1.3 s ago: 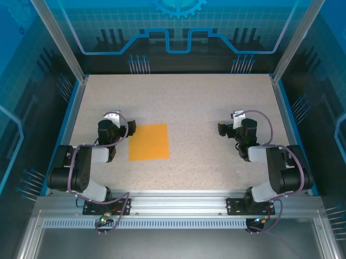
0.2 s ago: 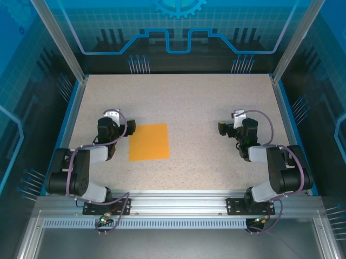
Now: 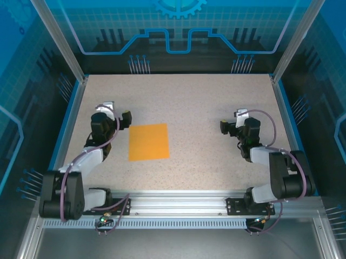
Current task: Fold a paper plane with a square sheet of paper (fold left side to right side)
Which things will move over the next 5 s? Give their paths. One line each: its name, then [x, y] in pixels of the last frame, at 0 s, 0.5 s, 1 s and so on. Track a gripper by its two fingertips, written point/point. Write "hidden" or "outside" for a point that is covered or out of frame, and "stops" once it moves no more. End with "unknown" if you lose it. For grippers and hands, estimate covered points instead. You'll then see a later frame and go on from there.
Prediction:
orange square paper sheet: [149, 142] [149, 142] [149, 142] [149, 142] [150, 141] [158, 137] [164, 135] stops
robot's left gripper: [108, 113]/[126, 112] [122, 121]/[139, 117] [146, 140]/[153, 140] [152, 141]/[153, 141] [154, 142]/[154, 142] [163, 137]/[164, 137] [168, 134]/[172, 134] [160, 129]/[172, 129] [150, 135]/[160, 132] [152, 142]/[158, 139] [151, 145]/[156, 143]
robot's right gripper: [224, 121]/[242, 118] [223, 119]/[242, 118] [214, 134]/[233, 133] [214, 136]/[233, 135] [214, 136]/[233, 135] [215, 137]/[234, 136] [215, 139]/[235, 139] [207, 137]/[226, 136] [182, 120]/[199, 119] [169, 120]/[186, 118] [165, 125]/[181, 122]

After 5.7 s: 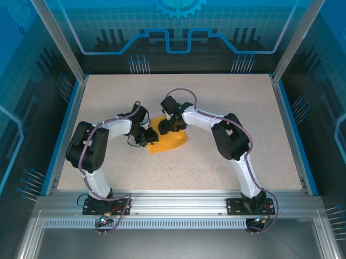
orange square paper sheet: [164, 133] [165, 134] [165, 133] [165, 134] [165, 134] [164, 133] [165, 127] [179, 110] [182, 111] [187, 126] [190, 138]
robot's left gripper: [152, 144]/[157, 142] [152, 143]/[157, 141] [151, 143]/[158, 140] [151, 145]/[158, 142] [151, 148]/[156, 146] [150, 148]/[157, 145] [144, 134]/[154, 130] [145, 115]/[154, 111] [160, 105]/[164, 108] [169, 111]/[169, 111] [172, 129]/[172, 129]
robot's right gripper: [163, 132]/[175, 128] [167, 132]/[181, 128] [167, 122]/[182, 117] [164, 120]/[179, 114] [165, 125]/[179, 119] [166, 128]/[173, 125] [169, 119]/[170, 119] [185, 104]/[186, 104] [192, 104]/[193, 103] [197, 108]/[200, 107] [204, 123]/[214, 122]

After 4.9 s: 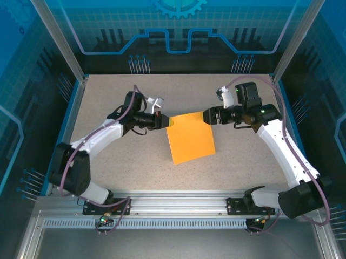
orange square paper sheet: [190, 137] [187, 141] [183, 146] [184, 147] [184, 147] [185, 147] [185, 147] [183, 147] [181, 143] [184, 142] [186, 144]
robot's left gripper: [172, 124]/[173, 124] [170, 134]/[170, 134] [170, 132]/[170, 132] [170, 133]/[170, 133] [170, 133]/[170, 133] [170, 133]/[170, 133] [170, 133]/[171, 133] [162, 131]/[172, 125] [145, 124]/[154, 116] [160, 141]/[170, 134] [169, 143]/[179, 138]
robot's right gripper: [203, 117]/[214, 115] [192, 142]/[201, 141] [185, 148]/[194, 148] [181, 142]/[192, 141] [162, 149]/[176, 145] [162, 149]/[174, 146] [168, 147]/[170, 147] [167, 149]/[167, 149] [169, 139]/[169, 139] [180, 137]/[180, 137] [188, 143]/[188, 143]

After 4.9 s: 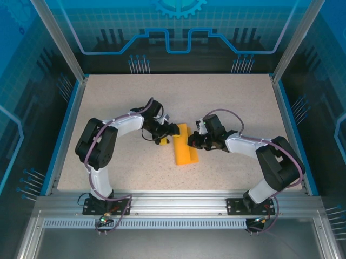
robot's left gripper: [169, 142]/[179, 137] [172, 146]/[181, 142] [173, 146]/[181, 142] [173, 146]/[183, 143] [174, 147]/[185, 143] stops
robot's right gripper: [187, 143]/[187, 143] [189, 142]/[189, 142] [190, 141]/[196, 143] [206, 135]/[216, 137] [210, 137]/[220, 140] stops

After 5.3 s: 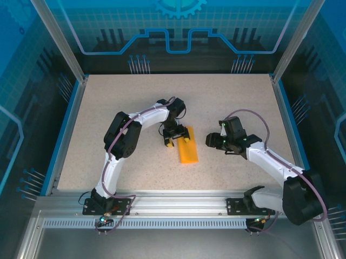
robot's left gripper: [174, 147]/[186, 143] [174, 147]/[186, 143] [174, 147]/[186, 143] [174, 147]/[186, 143] [174, 147]/[186, 143] [174, 147]/[186, 143] [174, 145]/[188, 142] [184, 134]/[189, 132] [188, 143]/[190, 142] [184, 145]/[186, 145] [181, 146]/[182, 146]
robot's right gripper: [208, 141]/[217, 142] [206, 142]/[214, 143] [202, 144]/[208, 145] [196, 146]/[196, 146] [193, 148]/[193, 148] stops

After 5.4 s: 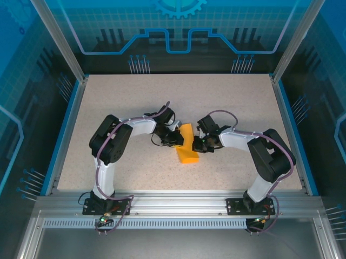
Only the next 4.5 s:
robot's left gripper: [180, 146]/[182, 146] [172, 142]/[174, 141] [175, 137]/[177, 137] [180, 140]/[181, 140] [178, 138]/[179, 138] [176, 130]/[178, 129] [176, 125]/[177, 125] [181, 125]/[182, 124] [180, 129]/[182, 128] [175, 124]/[177, 123]

